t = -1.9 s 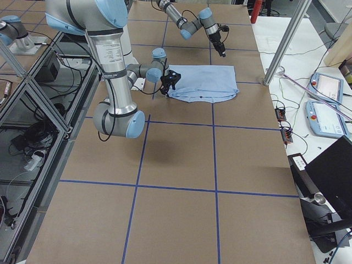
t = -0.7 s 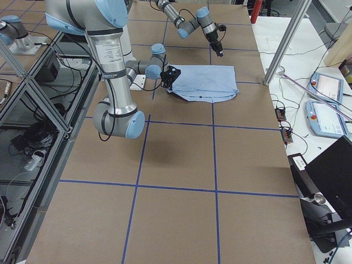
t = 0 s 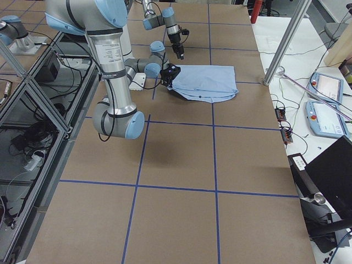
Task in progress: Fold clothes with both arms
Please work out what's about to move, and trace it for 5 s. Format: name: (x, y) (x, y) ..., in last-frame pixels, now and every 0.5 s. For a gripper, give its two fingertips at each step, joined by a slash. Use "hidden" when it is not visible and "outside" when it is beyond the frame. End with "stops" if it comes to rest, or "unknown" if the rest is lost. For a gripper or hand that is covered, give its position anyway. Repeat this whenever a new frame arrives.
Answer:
light blue shirt: (203, 83) (203, 83) (203, 83) (204, 83) (204, 83) (205, 83) (206, 82) (209, 82) (212, 83) stops
robot's left gripper: (179, 60)/(182, 60) (169, 63)/(171, 64) (168, 65)/(170, 66) (166, 67)/(166, 67) (163, 64)/(164, 64) (168, 49)/(168, 49) (189, 45)/(189, 45) (206, 50)/(206, 50) (224, 55)/(224, 55) (229, 49)/(232, 51) (219, 39)/(220, 41)
robot's right gripper: (171, 87)/(171, 87) (172, 87)/(171, 87) (172, 87)/(172, 87) (172, 86)/(172, 87) (170, 84)/(170, 84) (176, 77)/(176, 77) (201, 75)/(200, 76) (216, 78)/(215, 78) (232, 83)/(230, 85) (248, 81)/(243, 91) (247, 100)/(243, 112)

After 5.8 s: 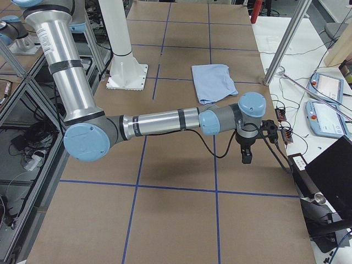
robot's left gripper: outside/(215, 2) outside outside outside outside outside stops
robot's right gripper: (241, 143)/(244, 161) (221, 151)/(224, 170) (213, 153)/(215, 172) (206, 154)/(208, 172) (204, 153)/(206, 171) (205, 148)/(208, 165) (206, 146)/(209, 163) (205, 145)/(209, 162) (207, 141)/(211, 158) (209, 138)/(214, 154) (209, 139)/(213, 156)

